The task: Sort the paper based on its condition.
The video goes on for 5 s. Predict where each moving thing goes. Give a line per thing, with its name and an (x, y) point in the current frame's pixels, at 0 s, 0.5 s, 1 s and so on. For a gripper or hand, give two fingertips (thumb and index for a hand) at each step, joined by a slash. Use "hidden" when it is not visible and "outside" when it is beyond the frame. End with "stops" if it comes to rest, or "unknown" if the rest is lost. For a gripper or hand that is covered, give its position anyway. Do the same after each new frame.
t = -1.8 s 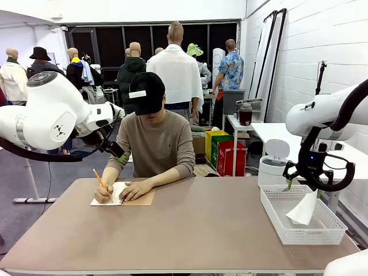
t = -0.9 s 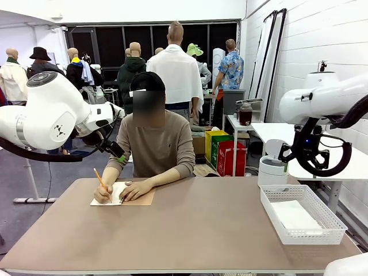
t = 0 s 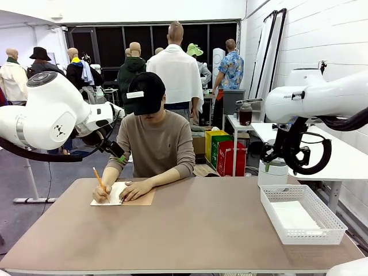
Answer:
orange pencil: (101, 185) (100, 185) (99, 185) (97, 185) (95, 185) (94, 185) (93, 185) (90, 185) (88, 185) (90, 184) (108, 183)
hand on the left: (108, 194)/(107, 198) (107, 194)/(105, 198) (105, 194)/(104, 198) (103, 194)/(102, 198) (102, 194)/(101, 198) (100, 194)/(99, 198) (99, 194)/(97, 198) (97, 195)/(95, 199) (94, 195)/(93, 200) (95, 194)/(93, 198) (107, 188)/(103, 192)
hand on the right: (125, 183)/(119, 197) (125, 183)/(119, 197) (125, 183)/(119, 197) (125, 183)/(119, 197) (125, 183)/(119, 197) (125, 183)/(119, 197) (125, 183)/(119, 197) (125, 183)/(119, 197) (125, 183)/(119, 197) (125, 183)/(120, 196) (127, 180)/(124, 189)
robot's right gripper: (289, 176)/(263, 173) (270, 177)/(248, 175) (262, 171)/(244, 173) (259, 166)/(242, 170) stops

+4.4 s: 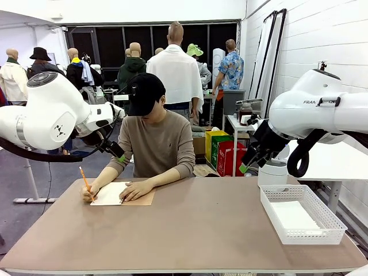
white notebook page: (111, 193) (111, 193) (111, 193) (111, 193) (111, 193) (111, 193) (112, 191) (113, 189) (114, 186) (119, 177) (120, 177)
orange pencil: (87, 185) (104, 183) (132, 184) (161, 189) (166, 193) stops
hand on the left: (93, 195)/(91, 200) (105, 189)/(101, 193) (112, 188)/(106, 193) (114, 193)/(109, 199) (117, 196)/(115, 202) (118, 197)/(116, 203) (119, 196)/(117, 202) (121, 195)/(118, 201) (127, 191)/(122, 197) (137, 177)/(133, 183) (134, 176)/(130, 182)
hand on the right: (125, 183)/(119, 197) (127, 180)/(123, 191) (139, 180)/(139, 187) (159, 185)/(162, 189) (163, 189)/(168, 192) (159, 189)/(163, 193) (140, 188)/(141, 197) (129, 188)/(127, 200) stops

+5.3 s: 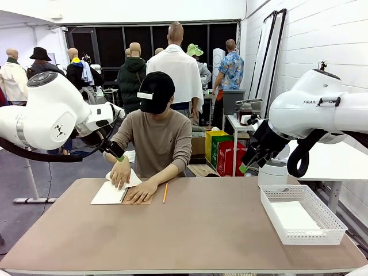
white notebook page: (124, 178) (122, 175) (129, 160) (134, 158) (145, 160) (146, 161) (147, 159) (146, 156) (145, 156) (143, 156) (148, 154)
hand on the left: (128, 182)/(121, 189) (132, 179)/(127, 185) (141, 157)/(139, 162) (133, 164)/(135, 171) (142, 163)/(148, 172) (142, 161)/(149, 172) (143, 160)/(147, 170) (145, 158)/(145, 165) (145, 155)/(145, 161) (144, 151)/(145, 156) (148, 143)/(151, 148)
hand on the right: (130, 189)/(127, 200) (130, 189)/(127, 200) (130, 189)/(127, 200) (142, 164)/(135, 171) (155, 166)/(151, 170) (155, 167)/(152, 171) (152, 160)/(149, 166) (150, 153)/(145, 159) (148, 151)/(145, 154) (147, 150)/(145, 150) (152, 150)/(148, 155)

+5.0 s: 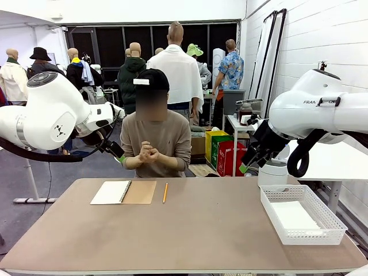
white notebook page: (148, 154) (141, 156) (142, 157) (157, 165) (168, 195) (173, 216) stops
orange pencil: (166, 193) (166, 193) (166, 193) (166, 193) (166, 193) (165, 192) (165, 188) (164, 183) stops
hand on the left: (148, 143)/(151, 148) (140, 151)/(144, 157) (140, 149)/(143, 157) (132, 159)/(132, 166) (135, 166)/(133, 172) (137, 169)/(136, 174) (136, 168)/(135, 174) (135, 173)/(134, 178) (132, 179)/(130, 182) (134, 179)/(132, 182) (136, 178)/(134, 182)
hand on the right: (152, 150)/(148, 155) (142, 146)/(135, 147) (146, 149)/(141, 151) (152, 160)/(151, 166) (160, 173)/(165, 178) (165, 182)/(172, 186) (164, 182)/(169, 186) (162, 178)/(166, 184) stops
robot's right gripper: (259, 167)/(242, 171) (259, 167)/(242, 171) (259, 167)/(242, 171) (259, 167)/(242, 171) (259, 167)/(242, 171) (259, 167)/(242, 171) (249, 166)/(232, 171) (215, 172)/(202, 182) (203, 177)/(194, 190) (204, 177)/(194, 190) (194, 187)/(186, 201)

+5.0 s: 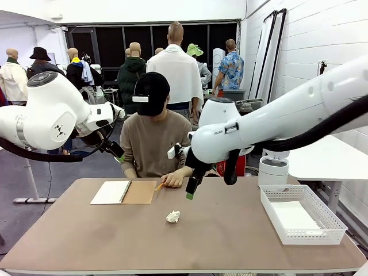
white notebook page: (173, 217) (173, 217) (173, 217) (173, 217) (173, 217) (173, 217) (173, 217) (173, 217) (173, 217) (173, 216) (179, 209)
orange pencil: (163, 183) (144, 169) (114, 170) (108, 181) (106, 186) (106, 185) (106, 185) (103, 185) stops
hand on the left: (136, 178)/(134, 182) (142, 161)/(139, 168) (118, 171)/(116, 176) (115, 185)/(114, 190) (114, 192)/(114, 197) (114, 192)/(114, 197) (114, 192)/(113, 197) (112, 193)/(111, 198) (110, 193)/(110, 198) stops
hand on the right: (162, 178)/(164, 185) (149, 166)/(149, 171) (134, 168)/(131, 175) (126, 178)/(122, 189) (124, 183)/(118, 195) stops
robot's right gripper: (194, 187)/(186, 201) (182, 197)/(176, 211) (180, 199)/(175, 213) (179, 199)/(175, 213) (177, 202)/(173, 216) (175, 206)/(171, 219) (174, 208)/(171, 221) (175, 208)/(172, 221) (176, 210)/(173, 222) (175, 213)/(172, 221) (174, 214)/(173, 217)

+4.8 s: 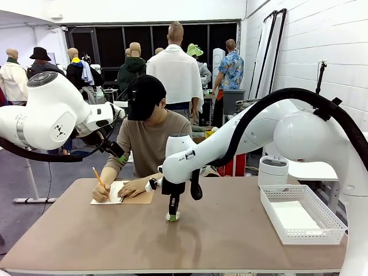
white notebook page: (173, 216) (188, 198) (209, 181) (221, 174) (224, 172) (236, 164) (253, 154) (266, 155) (269, 159) (273, 163) hidden
orange pencil: (102, 184) (101, 184) (100, 184) (98, 184) (97, 184) (95, 183) (93, 183) (92, 183) (91, 183) (89, 183) (105, 181)
hand on the left: (109, 193)/(108, 198) (108, 193)/(106, 198) (107, 193)/(105, 198) (105, 193)/(104, 197) (104, 193)/(102, 197) (101, 193)/(100, 197) (99, 193)/(98, 197) (98, 193)/(96, 198) (96, 193)/(94, 198) (94, 193)/(92, 198) (106, 186)/(103, 190)
hand on the right: (124, 183)/(118, 195) (124, 183)/(118, 195) (124, 183)/(118, 195) (124, 183)/(118, 195) (124, 183)/(118, 195) (124, 183)/(118, 195) (124, 183)/(118, 195) (124, 183)/(118, 195) (124, 183)/(118, 195) (124, 183)/(118, 195) (126, 180)/(123, 189)
robot's right gripper: (174, 215)/(172, 219) (183, 204)/(182, 205) (215, 179)/(213, 180) (222, 176)/(220, 177) (223, 175)/(221, 176) (239, 164)/(236, 165) (258, 153)/(256, 153) (269, 155)/(266, 155) (271, 154)/(269, 155) (273, 157)/(271, 157) (277, 159)/(271, 159)

